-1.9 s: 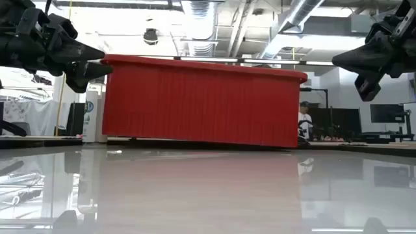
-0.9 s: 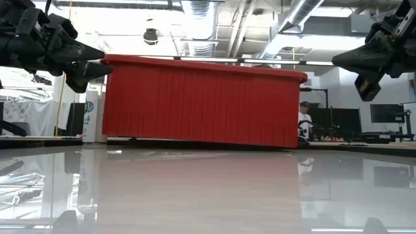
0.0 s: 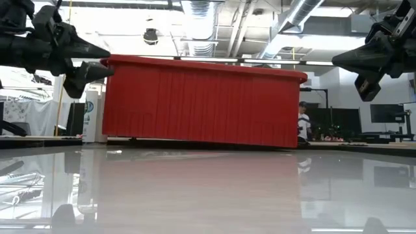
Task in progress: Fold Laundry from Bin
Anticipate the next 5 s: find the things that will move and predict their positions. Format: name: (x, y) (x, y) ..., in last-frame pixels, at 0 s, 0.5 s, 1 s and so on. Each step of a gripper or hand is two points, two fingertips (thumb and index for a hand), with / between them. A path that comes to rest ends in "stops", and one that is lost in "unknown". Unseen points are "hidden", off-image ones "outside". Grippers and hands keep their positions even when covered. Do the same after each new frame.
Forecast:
blue striped shirt: hidden hidden hidden hidden hidden hidden hidden (217, 51) (201, 38) (167, 52) (133, 65)
left gripper: (114, 72)/(110, 54) outside outside (206, 48)/(217, 48) (207, 81)/(218, 78) (210, 90)/(216, 89) (215, 75)/(218, 74) outside outside outside outside
right gripper: (332, 62)/(333, 58) (330, 55)/(331, 52) (328, 55)/(330, 51) (328, 64)/(331, 57) (327, 71)/(332, 58) (327, 72)/(332, 57) (325, 67)/(329, 54) (324, 64)/(324, 53) stops
human hand: outside outside outside outside (125, 3)/(105, 11) (131, 16)/(117, 30) outside outside outside outside outside

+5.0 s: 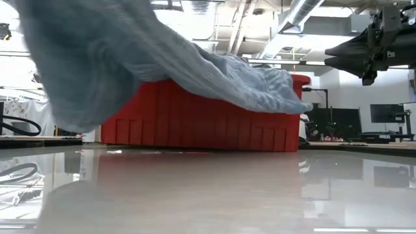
blue striped shirt: (133, 65) (156, 112) (133, 140) (131, 140) (130, 140) (130, 140) (130, 140) (129, 141) (127, 141) (129, 138) (127, 142)
left gripper: outside outside outside (27, 49)/(33, 45) (94, 32)/(97, 30) (162, 90)/(170, 81) (174, 122)/(179, 107) (165, 142)/(176, 132) (166, 146)/(173, 142) (188, 107)/(192, 105) (174, 131)/(183, 122)
right gripper: (324, 62)/(324, 52) (323, 72)/(328, 62) (308, 86)/(313, 75) (266, 111)/(267, 100) (255, 122)/(255, 112) (268, 98)/(268, 90) (274, 101)/(274, 95) (276, 103)/(275, 97) (276, 103)/(276, 98) (276, 103)/(276, 98) (279, 107)/(278, 101)

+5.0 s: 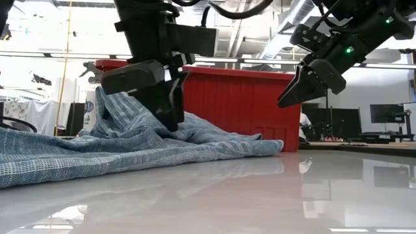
blue striped shirt: (127, 142) (127, 142) (127, 142) (127, 142) (137, 131) (144, 125) (149, 121) (161, 114) (205, 101) (248, 88) (289, 79)
left gripper: (174, 131)/(183, 122) (177, 145)/(186, 126) (184, 138)/(191, 131) (182, 138)/(186, 136) (187, 80)/(191, 78) (188, 52)/(192, 50) (187, 35)/(191, 34) (187, 21)/(190, 20) outside outside outside
right gripper: (279, 107)/(278, 101) (280, 108)/(279, 102) (281, 109)/(280, 103) (282, 110)/(281, 104) (275, 102)/(274, 97) (266, 106)/(265, 98) (257, 115)/(256, 101) (250, 122)/(249, 104) outside outside outside

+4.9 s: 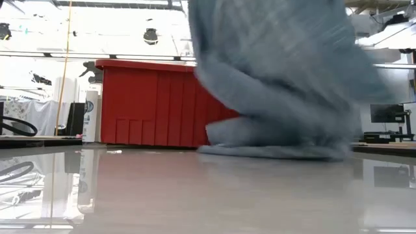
blue striped shirt: (283, 78) (312, 83) (337, 89) (345, 93) (354, 98) (354, 99) (352, 98) (330, 99) (280, 112) (231, 124) (198, 127)
right gripper: outside outside outside outside outside outside outside outside (207, 19)/(207, 16) (165, 36)/(165, 33) (132, 56)/(131, 51)

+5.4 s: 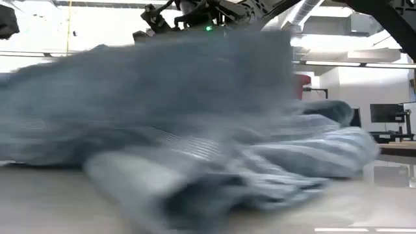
blue striped shirt: (176, 127) (156, 156) (156, 157) (156, 157) (156, 157) (156, 157) (156, 157) (157, 157) (170, 150) (176, 150) (163, 158)
left gripper: outside outside (23, 53)/(27, 50) (54, 66)/(57, 63) (84, 80)/(87, 76) (108, 92)/(112, 87) (107, 100)/(111, 95) (106, 107)/(110, 103) (93, 126)/(100, 120) (77, 139)/(83, 135) (49, 141)/(53, 138)
right gripper: (127, 68)/(124, 60) (153, 60)/(152, 56) (227, 62)/(225, 58) (258, 76)/(255, 72) (290, 90)/(285, 86) (316, 104)/(309, 99) (317, 119)/(310, 112) (309, 120)/(304, 113) (291, 65)/(288, 62) (276, 53)/(273, 51) (284, 49)/(280, 47)

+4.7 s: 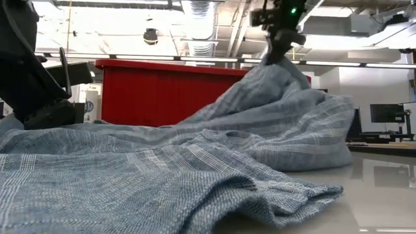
blue striped shirt: (174, 153) (158, 159) (155, 159) (155, 159) (157, 158) (174, 152) (184, 154) stops
left gripper: (73, 141)/(77, 138) (40, 141)/(44, 138) (36, 140)/(40, 138) (37, 140)/(41, 138) (37, 140)/(41, 138) (18, 131)/(22, 129) (5, 130)/(9, 127) stops
right gripper: (269, 66)/(266, 64) (296, 46)/(289, 44) (323, 62)/(304, 63) (317, 99)/(299, 96) (326, 92)/(317, 90) outside outside outside outside outside (387, 140)/(374, 131)

